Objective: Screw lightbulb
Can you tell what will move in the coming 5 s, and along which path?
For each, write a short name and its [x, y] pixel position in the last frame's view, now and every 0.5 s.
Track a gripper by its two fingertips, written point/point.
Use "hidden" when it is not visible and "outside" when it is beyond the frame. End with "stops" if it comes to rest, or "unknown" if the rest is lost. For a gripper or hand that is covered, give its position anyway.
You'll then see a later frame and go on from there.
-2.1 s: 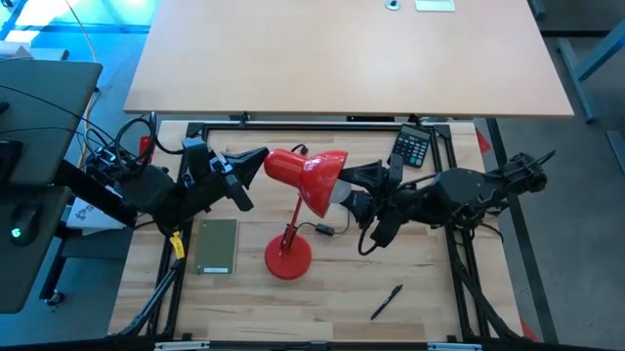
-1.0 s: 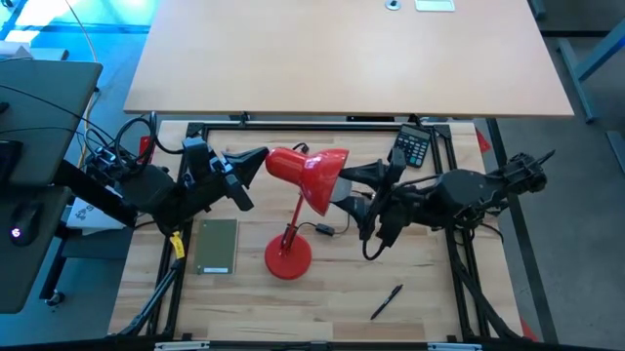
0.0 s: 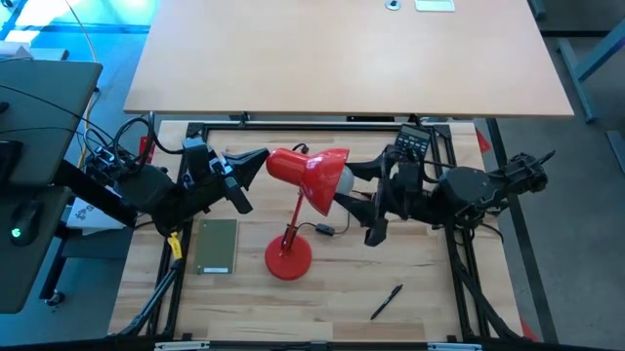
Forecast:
red desk lamp: [303, 208] [300, 214] [299, 218] stops
white lightbulb: [333, 179] [330, 186] [328, 191] stops
robot's right gripper: [330, 193]/[336, 168] [332, 189]/[332, 178] [334, 181]/[328, 191] [333, 185]/[329, 191] [334, 184]/[329, 190] [334, 186]/[330, 187] [334, 188]/[330, 187] [333, 193]/[329, 191] [333, 199]/[328, 195] [337, 204]/[333, 198] [361, 201]/[357, 190]

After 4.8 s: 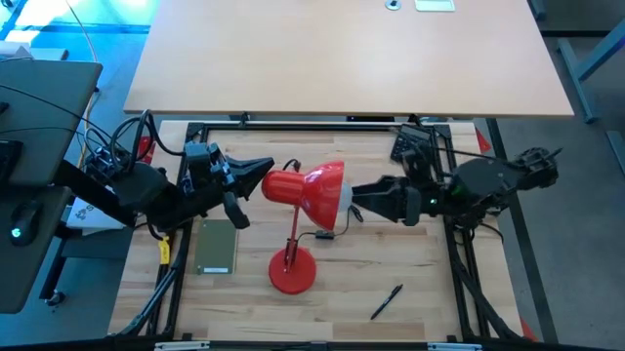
robot's left gripper: [273, 160]/[273, 160] [271, 155]/[271, 155] [269, 152]/[269, 152] stops
robot's right gripper: [353, 198]/[349, 189] [361, 213]/[357, 204] [386, 249]/[362, 219] [379, 257]/[366, 214] [348, 221]/[354, 193] [333, 204]/[341, 181] [321, 205]/[328, 182] [320, 200]/[328, 176] [321, 198]/[327, 179] [322, 209]/[329, 180] [325, 216]/[328, 187]

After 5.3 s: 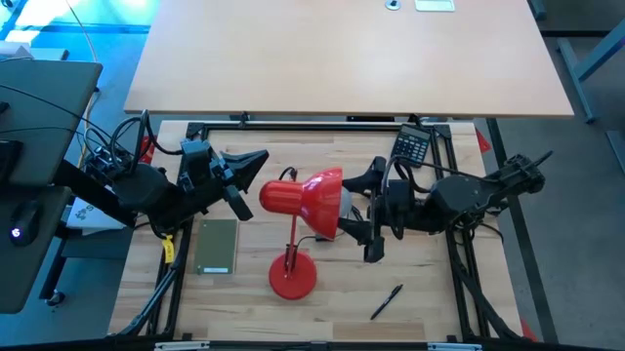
robot's left gripper: [268, 151]/[268, 151] [268, 151]/[268, 151] [268, 152]/[268, 152] [268, 151]/[268, 151] [236, 142]/[236, 142] [214, 163]/[214, 163] [208, 176]/[208, 176] [215, 174]/[215, 174] [238, 137]/[238, 137] [269, 162]/[269, 162] [272, 177]/[272, 177]
robot's right gripper: [325, 217]/[328, 186] [325, 216]/[328, 185] [325, 216]/[328, 185] [327, 219]/[332, 177] [367, 224]/[365, 180] [428, 206]/[425, 166] [426, 199]/[428, 161] [430, 216]/[423, 179] [388, 215]/[390, 174] [380, 200]/[363, 208] [365, 206]/[357, 220]

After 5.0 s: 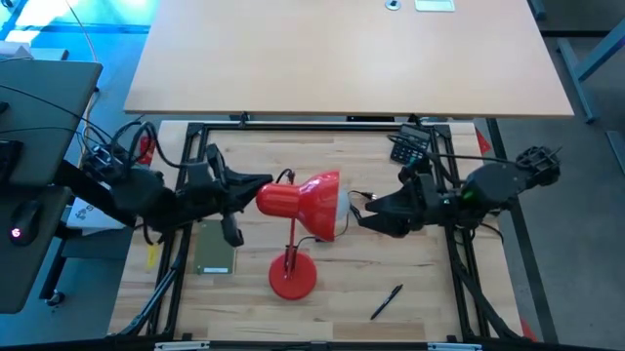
robot's right gripper: [365, 206]/[357, 220] [344, 201]/[339, 221] [338, 196]/[331, 216] [336, 194]/[329, 212] [332, 189]/[326, 206] [331, 191]/[326, 205] [331, 191]/[326, 205] [330, 194]/[327, 202] [330, 200]/[325, 198] [330, 205]/[325, 195] [330, 198]/[326, 208]

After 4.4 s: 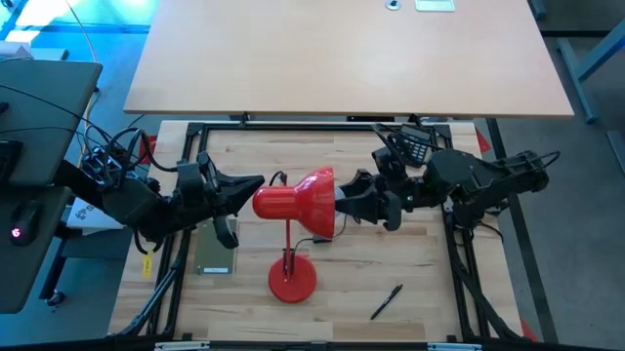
red desk lamp: [294, 231] [295, 233] [296, 235] [296, 236] [297, 237] [297, 235] [297, 231] [301, 239] [305, 247] stops
white lightbulb: [325, 202] [326, 205] [327, 209] [327, 208] [327, 208] [327, 206] [327, 199] [332, 213] [337, 221] stops
robot's left gripper: [264, 177]/[264, 177] [265, 178]/[265, 178] [265, 179]/[265, 179] [265, 179]/[265, 179] [265, 178]/[265, 178] [263, 177]/[263, 177] [264, 179]/[264, 179] [264, 180]/[264, 180] [264, 180]/[264, 180] [262, 178]/[262, 178] [233, 195]/[233, 195]
robot's right gripper: [330, 205]/[325, 195] [330, 199]/[325, 202] [332, 194]/[328, 210] [332, 204]/[327, 208] [333, 218]/[326, 196] [330, 219]/[329, 193] [328, 199]/[332, 190] [333, 218]/[338, 210] [337, 229]/[342, 219] [332, 223]/[338, 213] [335, 223]/[342, 211]

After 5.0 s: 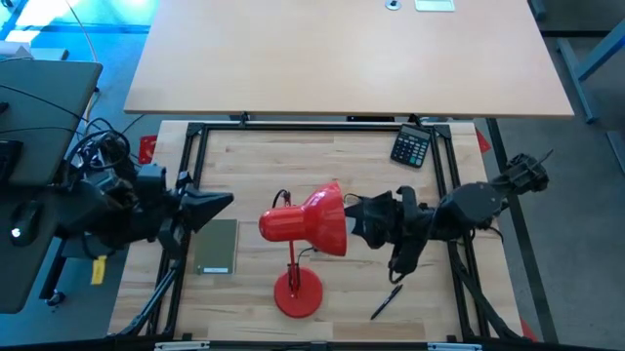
red desk lamp: [303, 246] [302, 246] [302, 246] [302, 246] [302, 246] [302, 244] [303, 236] [307, 205] [307, 188] [309, 179] [310, 176]
white lightbulb: [334, 219] [334, 219] [334, 219] [334, 219] [334, 219] [335, 218] [336, 208] [334, 168] [334, 150] [336, 140] [337, 137]
robot's left gripper: [233, 195]/[233, 195] [229, 197]/[229, 197] [234, 206]/[234, 206] [272, 318]/[272, 318] [305, 340]/[305, 340] [299, 318]/[299, 318] [298, 311]/[298, 311] [305, 286]/[305, 286] [303, 275]/[303, 275] [299, 265]/[299, 265] [293, 286]/[293, 286]
robot's right gripper: [335, 223]/[342, 211] [340, 222]/[347, 202] [359, 222]/[364, 194] [397, 198]/[406, 161] [399, 190]/[408, 152] [398, 189]/[408, 152] [398, 189]/[408, 152] [399, 189]/[408, 152] [399, 189]/[408, 152] [398, 191]/[405, 154] [381, 178]/[385, 143]

